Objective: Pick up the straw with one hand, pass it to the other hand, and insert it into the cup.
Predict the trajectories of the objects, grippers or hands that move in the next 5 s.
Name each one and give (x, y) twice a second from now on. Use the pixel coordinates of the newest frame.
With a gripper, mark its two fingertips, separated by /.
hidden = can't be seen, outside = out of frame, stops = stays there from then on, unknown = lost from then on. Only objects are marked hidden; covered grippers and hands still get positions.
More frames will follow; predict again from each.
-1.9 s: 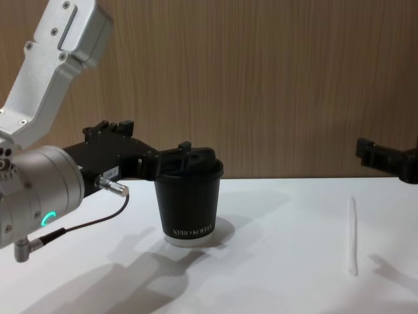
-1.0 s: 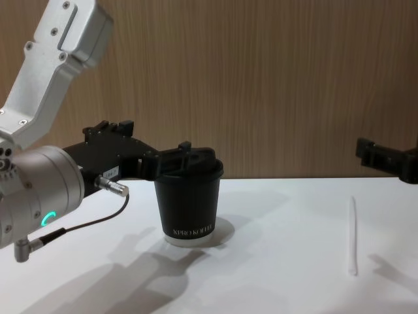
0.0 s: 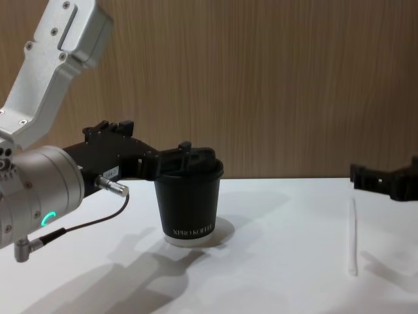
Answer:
white straw: (353, 236) (353, 236) (353, 236) (353, 236) (354, 234) (348, 232) (343, 231) (349, 201) (341, 138) (320, 79) (278, 47)
right gripper: (354, 173)/(415, 164) (353, 212)/(412, 203) (347, 229)/(403, 221) (339, 242)/(393, 233) (342, 246)/(382, 239) (353, 244)/(370, 241) (358, 243)/(365, 241) (365, 212)/(371, 211) (359, 154)/(365, 153) (338, 98)/(344, 97) (294, 63)/(300, 63)

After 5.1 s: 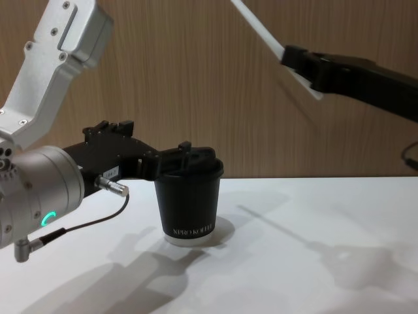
white straw: (270, 41) (240, 35) (231, 32) (228, 31) stops
left gripper: (187, 150)/(129, 128) (186, 149)/(128, 127) (180, 126)/(121, 111) (173, 88)/(115, 88) (173, 54)/(122, 67) (181, 24)/(143, 46) (187, 0)/(161, 25) (184, 0)/(172, 13) (190, 0)/(184, 9) (195, 0)/(192, 8) (195, 0)/(194, 4)
right gripper: (285, 56)/(291, 56) (251, 45)/(257, 45) (241, 42)/(247, 43) (238, 41)/(244, 42) stops

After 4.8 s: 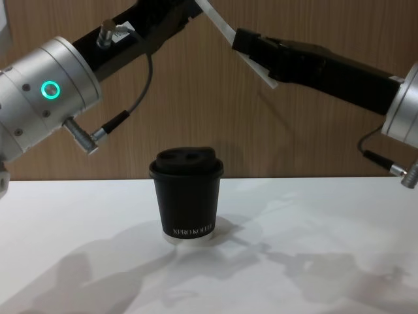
white straw: (227, 31) (227, 31) (221, 33) (206, 45) (197, 55) (185, 60) (167, 62) (150, 65) (147, 73) (147, 74) (151, 75)
left gripper: (198, 0)/(197, 7) (191, 0)/(190, 0) (183, 0)/(183, 1) (176, 0)/(174, 2) (178, 5)/(172, 7) (177, 10)/(167, 12) (165, 13)/(154, 15) (151, 20)/(140, 21) (150, 36)/(139, 36) (149, 38)/(138, 38) (153, 41)/(142, 41)
right gripper: (236, 41)/(242, 41) (236, 41)/(242, 41) (235, 39)/(242, 41) (223, 38)/(245, 39) (215, 38)/(252, 39) (212, 38)/(255, 39) stops

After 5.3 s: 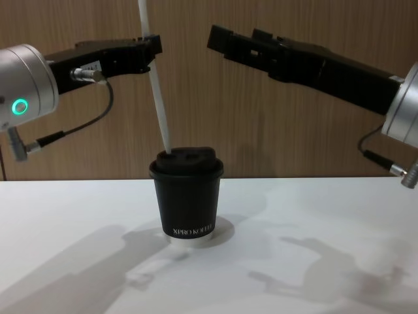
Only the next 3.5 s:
white straw: (154, 77) (155, 80) (156, 82) (156, 104) (156, 130) (156, 140) stops
left gripper: (157, 44)/(145, 44) (158, 50)/(146, 50) (160, 56)/(148, 56) (165, 69)/(149, 67) (172, 83)/(149, 80) (175, 97)/(125, 96) (166, 107)/(113, 105) (157, 113)/(104, 111)
right gripper: (212, 38)/(255, 39) (212, 38)/(255, 39) (212, 38)/(255, 39) (212, 38)/(255, 39) (212, 38)/(255, 39) (211, 37)/(255, 39) (208, 33)/(253, 35) (216, 58)/(261, 54)

